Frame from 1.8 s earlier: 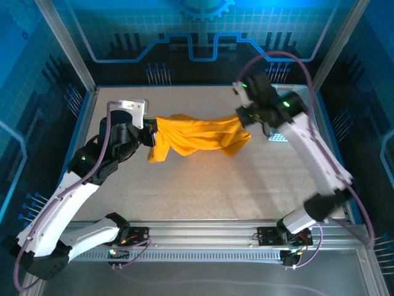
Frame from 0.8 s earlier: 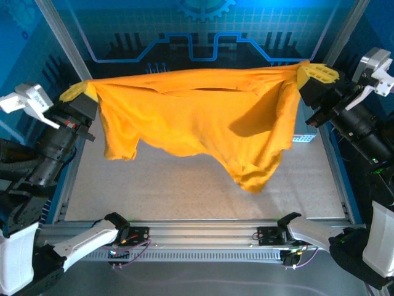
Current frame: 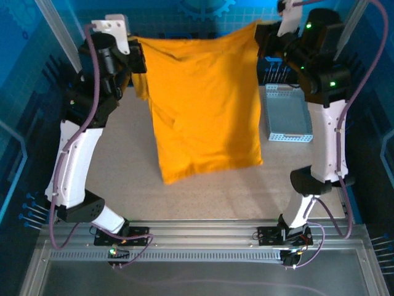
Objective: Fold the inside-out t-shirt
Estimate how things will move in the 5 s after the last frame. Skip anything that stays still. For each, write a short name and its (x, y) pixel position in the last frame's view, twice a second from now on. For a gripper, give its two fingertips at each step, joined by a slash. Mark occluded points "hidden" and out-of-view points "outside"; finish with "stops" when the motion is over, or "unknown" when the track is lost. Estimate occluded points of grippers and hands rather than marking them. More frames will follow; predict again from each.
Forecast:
orange t-shirt: (202, 100) (194, 72) (192, 128) (200, 146) (208, 160) (207, 165) (207, 165) (182, 168) (172, 169) stops
robot's left gripper: (132, 41)/(132, 41) (112, 55)/(113, 55) (146, 135)/(146, 135) (160, 173)/(160, 173) (162, 193)/(174, 195) (177, 141)/(192, 140) (176, 138)/(190, 136) (136, 164)/(150, 156) (133, 144)/(148, 136) (155, 114)/(169, 109) (158, 112)/(171, 109)
robot's right gripper: (257, 26)/(257, 26) (265, 30)/(265, 30) (226, 93)/(226, 93) (269, 153)/(269, 153) (271, 177)/(271, 177) (275, 176)/(275, 177) (272, 173)/(273, 174) (248, 137)/(251, 138) (228, 137)/(237, 137) (235, 159)/(245, 160) (235, 158)/(245, 159)

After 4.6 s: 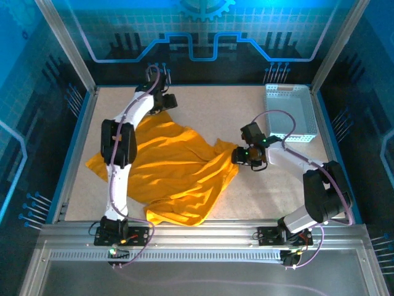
orange t-shirt: (171, 169) (171, 169) (171, 169) (170, 169) (169, 169) (173, 160) (178, 154) stops
robot's left gripper: (157, 110)/(171, 105) (158, 115)/(170, 113) (158, 114)/(163, 113) (156, 114)/(156, 114) (145, 114)/(145, 114) (139, 113)/(139, 113) (127, 111)/(127, 111) (121, 113)/(121, 113) (118, 115)/(118, 115) stops
robot's right gripper: (235, 160)/(246, 161) (235, 157)/(245, 159) (233, 151)/(244, 153) (229, 137)/(239, 139) (225, 147)/(228, 148) (230, 126)/(231, 126) (234, 107)/(240, 107) (222, 115)/(229, 114) (212, 114)/(221, 111) (206, 114)/(213, 110) (216, 112)/(216, 112)

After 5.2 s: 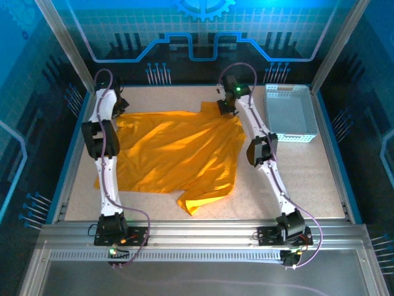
robot's left gripper: (118, 115)/(118, 115) (118, 116)/(118, 116) (110, 113)/(121, 104) (119, 137)/(135, 125) (124, 174)/(139, 161) (123, 174)/(135, 159) (118, 174)/(130, 158) (119, 174)/(132, 158) (120, 175)/(133, 159) (122, 177)/(137, 162) (135, 178)/(152, 165)
robot's right gripper: (224, 110)/(224, 110) (233, 105)/(240, 104) (239, 89)/(250, 88) (248, 110)/(265, 108) (235, 178)/(247, 177) (226, 191)/(235, 192) (236, 184)/(237, 184) (238, 184)/(248, 184) (221, 203)/(232, 202) (226, 202)/(232, 201) (243, 191)/(249, 192)

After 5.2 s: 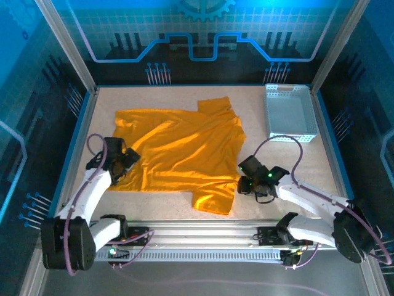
robot's left gripper: (118, 175)/(134, 158) (104, 183)/(117, 164) (104, 183)/(117, 164) (104, 185)/(117, 167) (103, 186)/(117, 167) (103, 186)/(117, 167) (103, 186)/(117, 167) (100, 190)/(113, 170) (98, 207)/(109, 187) (96, 199)/(105, 183) (102, 198)/(110, 184)
robot's right gripper: (242, 188)/(251, 189) (226, 210)/(237, 209) (231, 211)/(234, 211) (233, 207)/(239, 208) (230, 211)/(235, 212) (225, 212)/(231, 212) (227, 212)/(228, 212) (244, 199)/(244, 199) (242, 197)/(242, 197) stops

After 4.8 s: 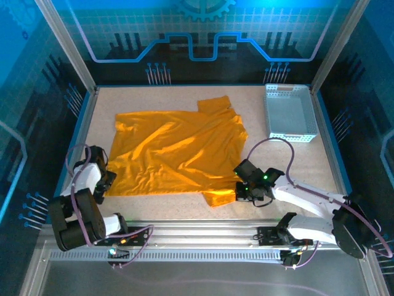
orange t-shirt: (178, 152) (177, 153) (177, 153) (176, 154) (176, 154) (176, 154) (175, 154) (175, 151) (176, 145) (177, 139) (177, 139)
robot's left gripper: (99, 199)/(108, 183) (103, 194)/(107, 187) (100, 187)/(103, 181) (101, 195)/(106, 184) (101, 207)/(106, 194) (101, 204)/(104, 196) (102, 200)/(102, 199) (99, 185)/(99, 184) (103, 163)/(103, 163) (102, 152)/(103, 151) (103, 149)/(106, 143)
robot's right gripper: (241, 196)/(241, 196) (241, 194)/(242, 194) (244, 186)/(244, 186) (244, 189)/(244, 189) (244, 189)/(244, 189) (243, 189)/(244, 189) (244, 189)/(244, 189) (244, 175)/(244, 175) (237, 145)/(237, 145) (234, 130)/(234, 130) (228, 124)/(234, 124)

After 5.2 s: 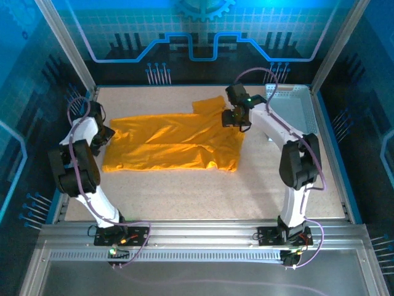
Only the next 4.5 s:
orange t-shirt: (177, 139) (177, 139) (177, 138) (176, 138) (175, 139) (175, 140) (178, 145) (181, 150) (183, 154) (183, 154)
robot's left gripper: (97, 152)/(107, 139) (117, 166)/(130, 152) (122, 166)/(135, 152) (117, 165)/(128, 149) (113, 165)/(124, 149) (116, 155)/(131, 140) (131, 164)/(146, 150) (137, 176)/(152, 161) (123, 146)/(138, 130) (113, 134)/(127, 121)
robot's right gripper: (227, 122)/(240, 122) (236, 168)/(247, 167) (229, 172)/(237, 171) (235, 167)/(237, 167) (238, 161)/(246, 158) (233, 154)/(243, 153) (214, 146)/(223, 146) (234, 157)/(243, 159) (234, 123)/(245, 124) (221, 108)/(230, 108)

